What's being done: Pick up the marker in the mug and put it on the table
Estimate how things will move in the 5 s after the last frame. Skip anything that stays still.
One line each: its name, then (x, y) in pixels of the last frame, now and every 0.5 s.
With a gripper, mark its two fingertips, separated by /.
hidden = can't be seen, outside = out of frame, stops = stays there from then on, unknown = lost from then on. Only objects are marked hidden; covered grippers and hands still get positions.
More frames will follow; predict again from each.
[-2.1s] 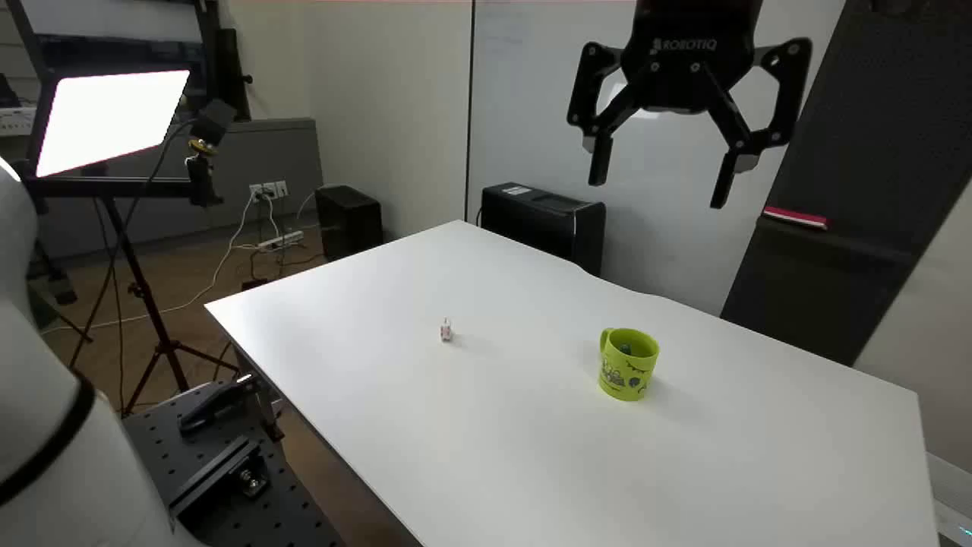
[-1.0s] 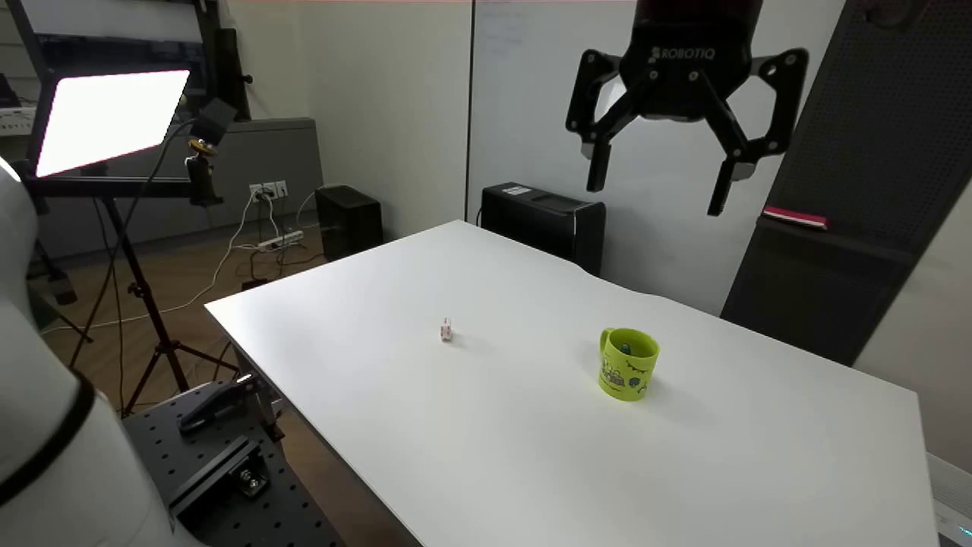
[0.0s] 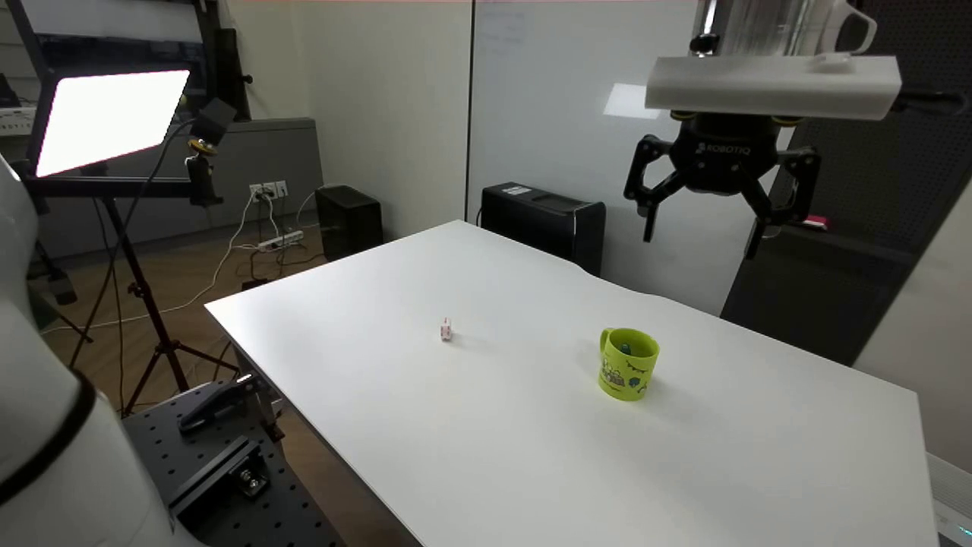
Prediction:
gripper: (745, 255)/(653, 240) (753, 264)/(669, 252) (740, 284)/(666, 271) (718, 289)/(649, 274) (719, 287)/(650, 270) (711, 291)/(643, 275) (684, 310)/(621, 294) (667, 327)/(607, 311) (665, 345)/(606, 330) (667, 361)/(610, 347) (662, 361)/(606, 349)

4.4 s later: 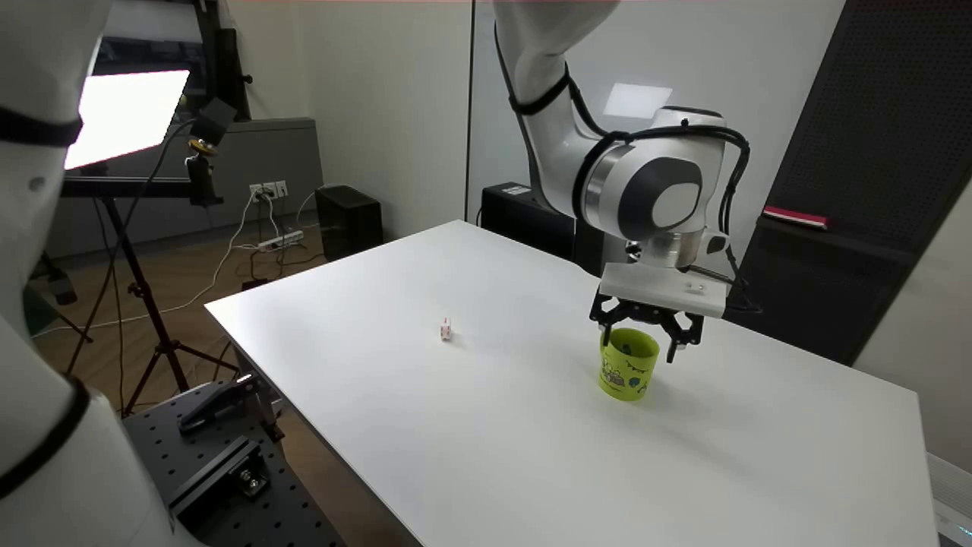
green marker: (624, 366) (626, 366) (628, 365) (629, 365) (632, 365) (635, 366) (641, 366) stops
lime green mug: (627, 365) (629, 364) (631, 364) (632, 363) (635, 363) (638, 365) (645, 366) stops
gripper: (667, 358)/(609, 344) (663, 362)/(607, 349) (665, 361)/(610, 350) (672, 359)/(617, 348) (677, 349)/(622, 339) (669, 356)/(630, 348) (663, 358)/(649, 355) (664, 358)/(650, 355) (674, 346)/(660, 343) (685, 340)/(661, 336) (693, 345)/(640, 333)

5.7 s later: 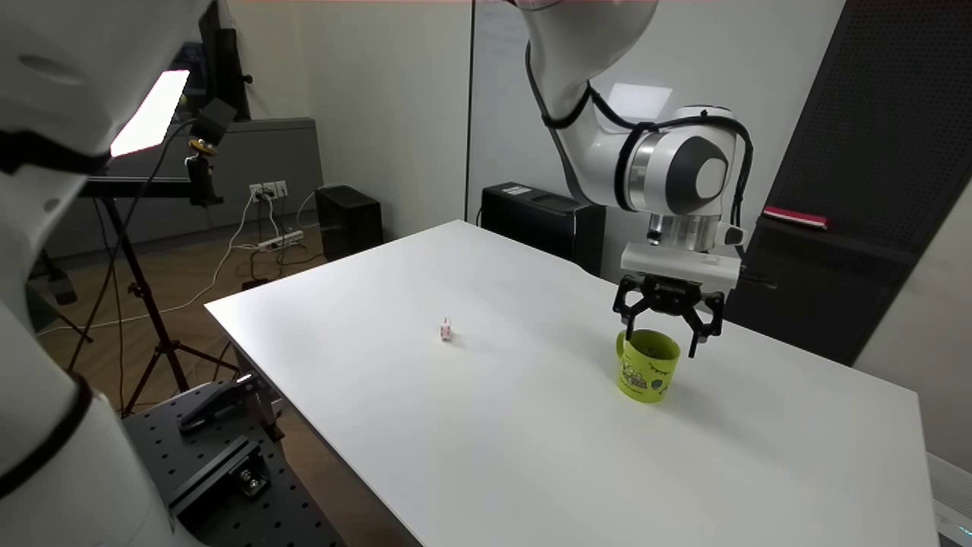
green marker: (649, 368) (649, 368) (651, 368) (654, 368) (659, 365) (660, 358) (659, 339) (653, 305) (646, 272) (603, 267) (559, 292)
gripper: (689, 354)/(632, 340) (690, 357)/(633, 343) (685, 357)/(640, 347) (676, 359)/(659, 356) (672, 360)/(660, 357) (671, 353)/(659, 350) (674, 339)/(662, 336) (679, 310)/(667, 307) (662, 264)/(651, 261) (617, 256)/(606, 255) (551, 291)/(542, 289)

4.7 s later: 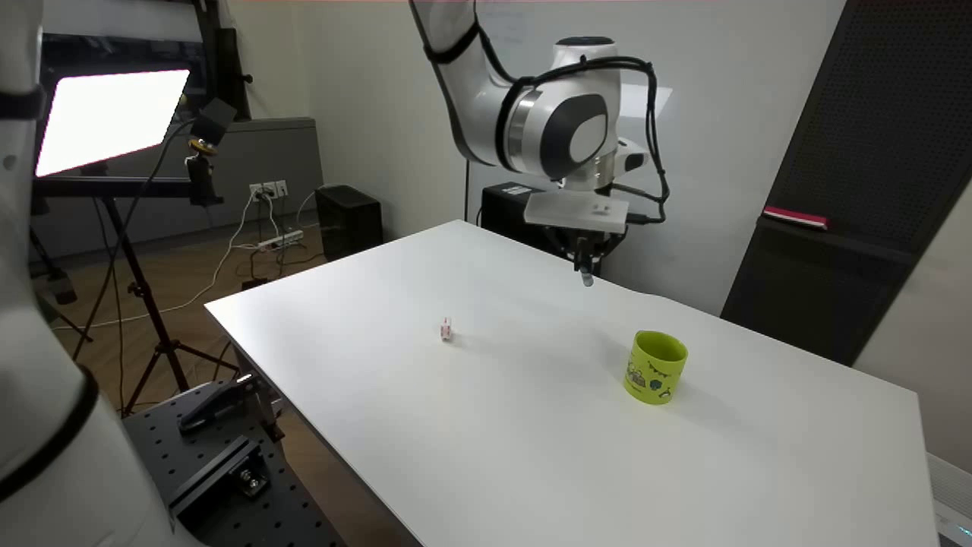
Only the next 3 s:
green marker: (585, 269) (546, 304) (515, 342) (497, 369) (495, 384) stops
gripper: (591, 269)/(581, 267) (539, 302)/(530, 300) (519, 342)/(510, 339) (496, 377)/(487, 373) (493, 403)/(472, 393) (510, 405)/(468, 383) (540, 362)/(497, 340)

